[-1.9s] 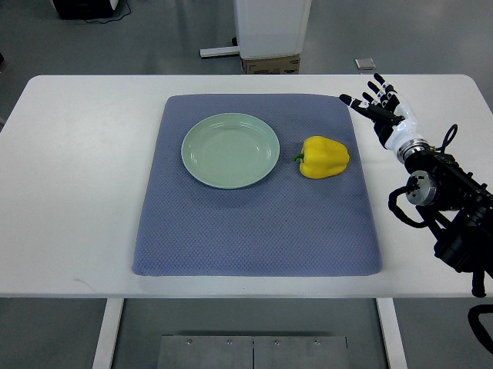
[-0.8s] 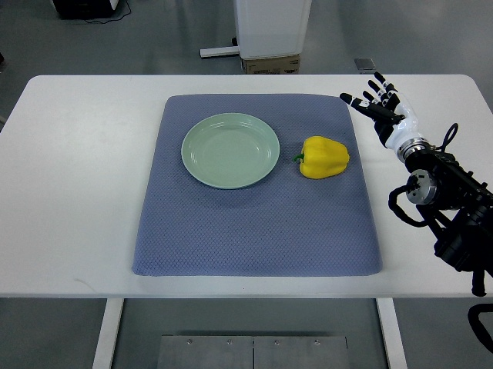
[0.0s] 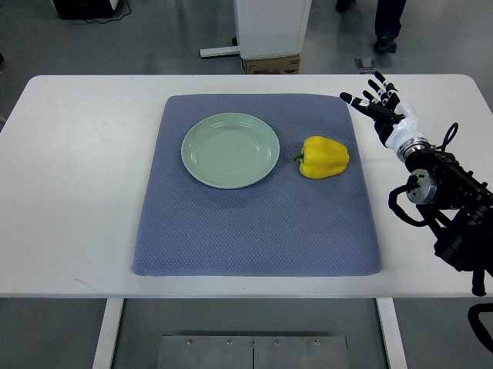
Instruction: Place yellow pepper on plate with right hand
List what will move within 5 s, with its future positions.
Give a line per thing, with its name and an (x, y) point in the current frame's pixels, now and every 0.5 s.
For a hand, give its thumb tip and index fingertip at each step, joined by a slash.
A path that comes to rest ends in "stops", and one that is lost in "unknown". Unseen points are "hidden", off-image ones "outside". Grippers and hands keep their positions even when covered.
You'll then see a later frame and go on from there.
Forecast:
yellow bell pepper: (323, 158) (323, 158) (323, 158) (323, 158) (323, 158) (323, 158) (323, 158) (323, 158) (320, 159) (318, 151) (284, 137)
black and white robot hand: (341, 95)/(376, 73) (336, 97)/(370, 73) (325, 106)/(351, 61) (310, 120)/(325, 58) (290, 142)/(286, 72) (295, 162)/(283, 96) (307, 172)/(295, 107) (308, 175)/(295, 119) (300, 172)/(292, 144) (298, 162)/(293, 141) (264, 147)/(260, 127)

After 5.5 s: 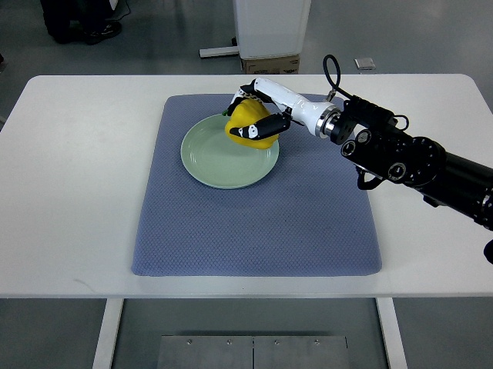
yellow bell pepper: (252, 125) (247, 124) (244, 136) (246, 149) (235, 153) (226, 155) stops
black and white robot hand: (230, 131)/(228, 115) (225, 131)/(223, 114) (222, 144)/(219, 128) (225, 157)/(219, 141) (232, 167)/(220, 119) (232, 163)/(221, 94) (239, 142)/(240, 75) (265, 119)/(283, 66) (299, 106)/(330, 73) (310, 106)/(344, 82) (312, 101)/(346, 78)

